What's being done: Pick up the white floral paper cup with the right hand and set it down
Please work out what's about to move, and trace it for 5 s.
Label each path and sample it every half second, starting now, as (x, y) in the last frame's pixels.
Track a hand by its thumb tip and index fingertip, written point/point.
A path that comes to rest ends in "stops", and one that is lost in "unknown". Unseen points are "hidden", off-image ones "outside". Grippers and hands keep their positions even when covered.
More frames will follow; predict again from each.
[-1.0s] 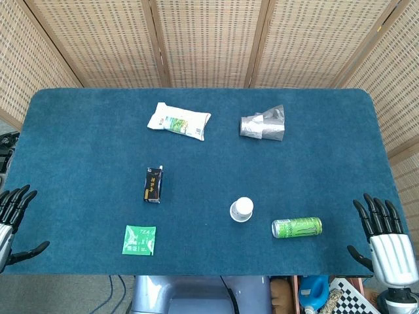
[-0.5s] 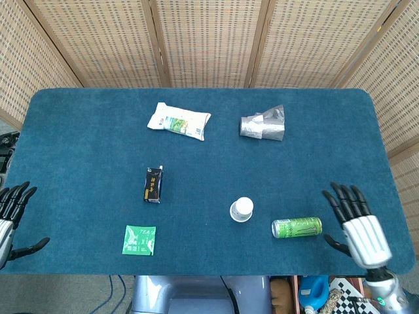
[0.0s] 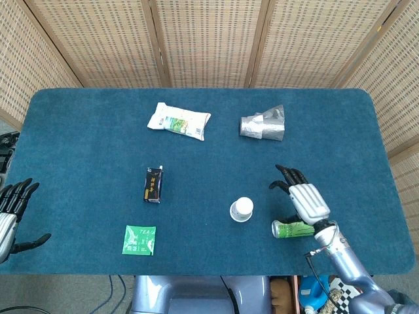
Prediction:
white floral paper cup (outer): (242, 209) (242, 209) (242, 209) (242, 209) (240, 209) (238, 210) (238, 207) (236, 205) (235, 197) (254, 194) (271, 200)
white paper cup (inner): (242, 210) (242, 210) (242, 210) (242, 210) (240, 210) (238, 211) (237, 209) (235, 208) stops
right robot hand: (276, 220)/(270, 188) (252, 221)/(245, 191) (247, 221)/(239, 193) (248, 218)/(243, 197) (246, 218)/(241, 197) (244, 218)/(239, 198) (244, 215)/(239, 195) (242, 214)/(238, 193) (242, 208)/(237, 185) (261, 203)/(258, 181) (274, 208)/(269, 179)

